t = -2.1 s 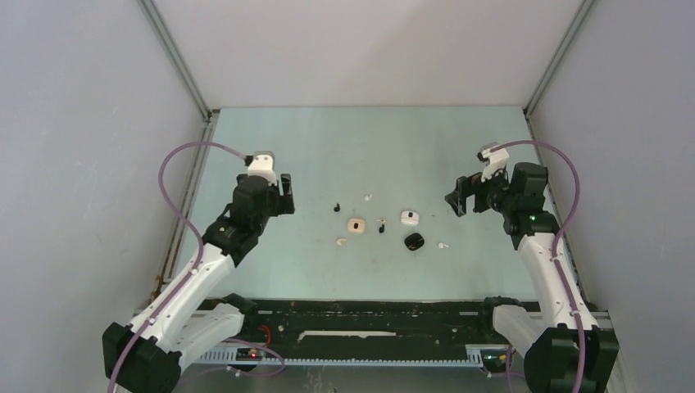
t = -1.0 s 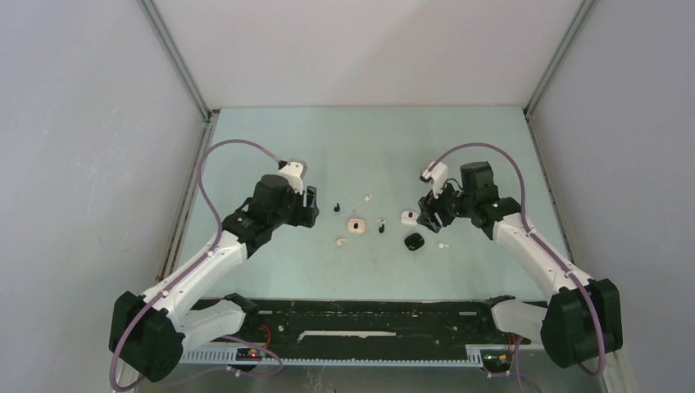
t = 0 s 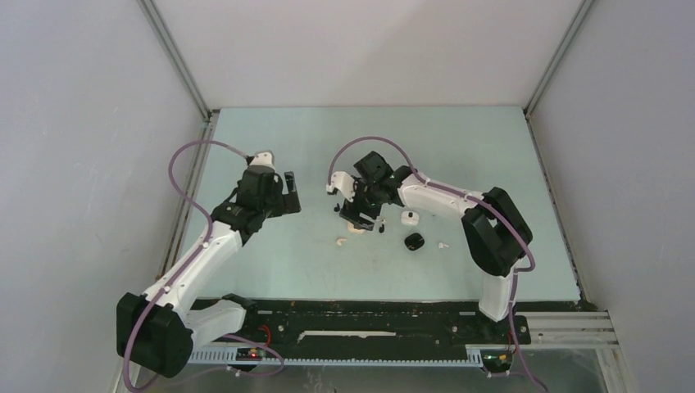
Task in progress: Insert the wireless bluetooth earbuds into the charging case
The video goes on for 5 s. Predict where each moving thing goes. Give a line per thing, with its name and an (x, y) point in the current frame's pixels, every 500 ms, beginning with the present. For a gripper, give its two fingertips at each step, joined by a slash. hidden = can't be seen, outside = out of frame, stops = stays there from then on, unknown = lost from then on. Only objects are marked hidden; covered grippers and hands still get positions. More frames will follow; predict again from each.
beige charging case: (356, 226) hidden hidden hidden hidden (380, 235) (383, 233) (382, 242) (381, 250) stops
robot's left gripper: (266, 205)/(296, 200) (268, 206)/(298, 200) (269, 206)/(298, 200) (270, 206)/(299, 201) (290, 201)/(313, 197) (351, 219)/(361, 219) (369, 231)/(377, 230) (377, 234)/(382, 233) (376, 237)/(378, 237) (371, 257)/(372, 260) (372, 254)/(373, 259)
robot's right gripper: (357, 227)/(362, 206) (355, 237)/(358, 217) (354, 234)/(357, 217) (356, 232)/(358, 220) (364, 229)/(366, 216) (382, 241)/(384, 226) (381, 238)/(383, 223) (381, 240)/(383, 225) (383, 242)/(385, 220) (395, 246)/(394, 232) (385, 266)/(382, 254)

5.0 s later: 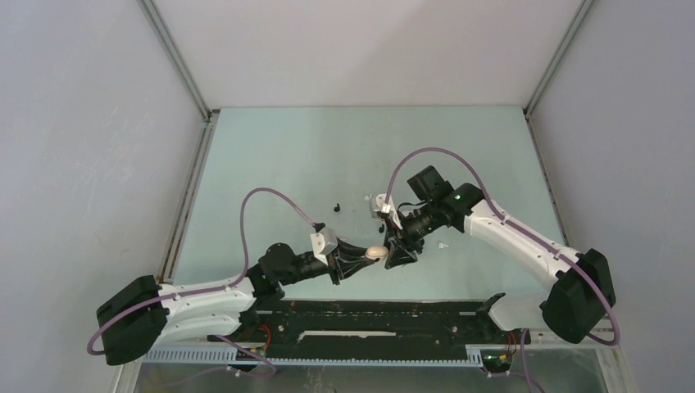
beige charging case: (377, 252) (378, 252) (377, 255) (377, 255) (377, 256) (378, 255) (380, 252) (373, 252) (358, 247) (352, 246) (350, 246)
robot's left gripper: (372, 254)/(373, 258) (375, 253)/(378, 260) (377, 255)/(380, 264) (378, 257)/(381, 266) (380, 258)/(382, 264) (381, 259)/(383, 265) (382, 258)/(383, 264) (375, 258)/(377, 263) (360, 253)/(363, 258) (349, 250)/(352, 255) (350, 252)/(353, 257)
robot's right gripper: (385, 266)/(382, 254) (386, 258)/(385, 253) (386, 260)/(385, 254) (386, 260)/(386, 254) (387, 260)/(386, 254) (386, 264)/(385, 251) (385, 242)/(384, 232) (402, 217)/(404, 210) (394, 212)/(397, 208) (383, 211)/(388, 206) (382, 221)/(388, 216)

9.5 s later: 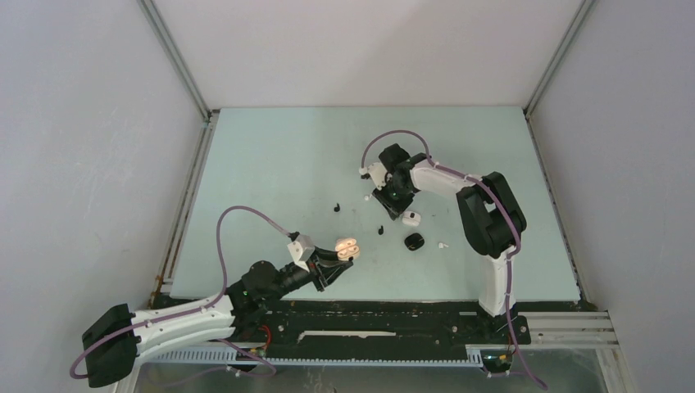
beige charging case: (346, 249) (347, 249) (347, 250) (349, 250) (350, 251) (353, 250) (358, 245) (362, 237) (363, 235) stops
beige earbud: hidden hidden (397, 211) (399, 212) hidden hidden (395, 189) (380, 217) (371, 222) (363, 226) (360, 228)
robot's left gripper: (349, 256)/(352, 261) (349, 256)/(352, 261) (350, 257)/(353, 262) (350, 257)/(353, 262) (351, 259)/(354, 263) (354, 258)/(357, 262) (359, 254)/(362, 259) (367, 243)/(369, 249) stops
robot's right gripper: (393, 218)/(397, 214) (395, 216)/(400, 211) (399, 213)/(404, 208) (402, 211)/(404, 208) (396, 198)/(398, 194) (402, 178)/(404, 173) (398, 195)/(398, 191) (380, 210)/(380, 207) (369, 227)/(369, 225) (365, 227)/(364, 225) (362, 227)/(361, 226)

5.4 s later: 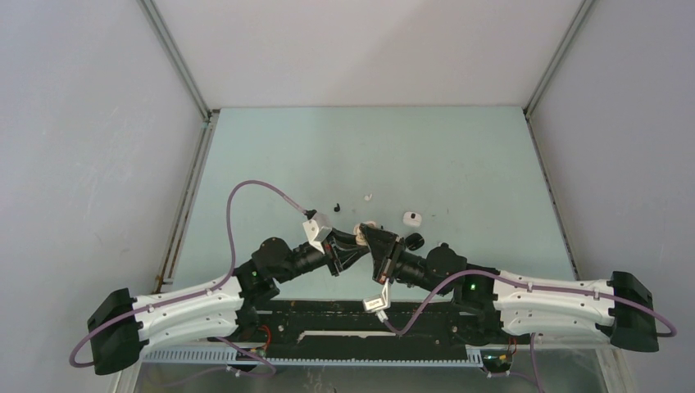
robot's right gripper: (360, 228)/(359, 226) (362, 226)/(361, 225) (359, 226)/(357, 225) (356, 229)/(355, 228) (355, 230)/(354, 230) (356, 231)/(353, 230) (358, 233)/(353, 232) (364, 231)/(356, 231) (370, 227)/(362, 226) (399, 195)/(399, 181) (408, 209)/(408, 202)

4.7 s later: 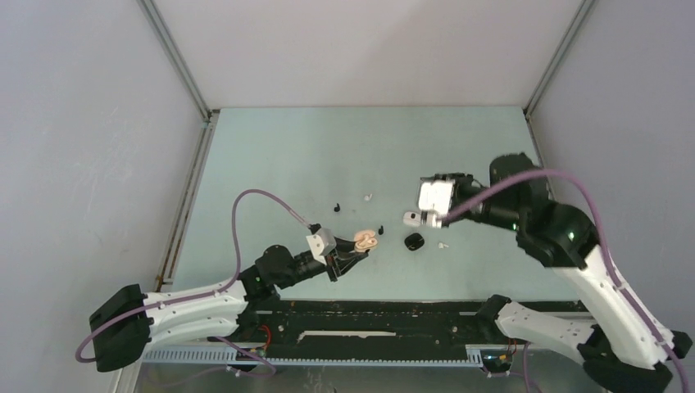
robot's right gripper: (416, 195)/(418, 179) (407, 238)/(407, 232) (390, 256)/(388, 247) (382, 253)/(380, 239) (377, 252)/(376, 238) (374, 248)/(373, 238) (372, 247)/(371, 242) (371, 243)/(371, 239) (374, 245)/(374, 241) (371, 247)/(371, 246) (375, 243)/(375, 239)

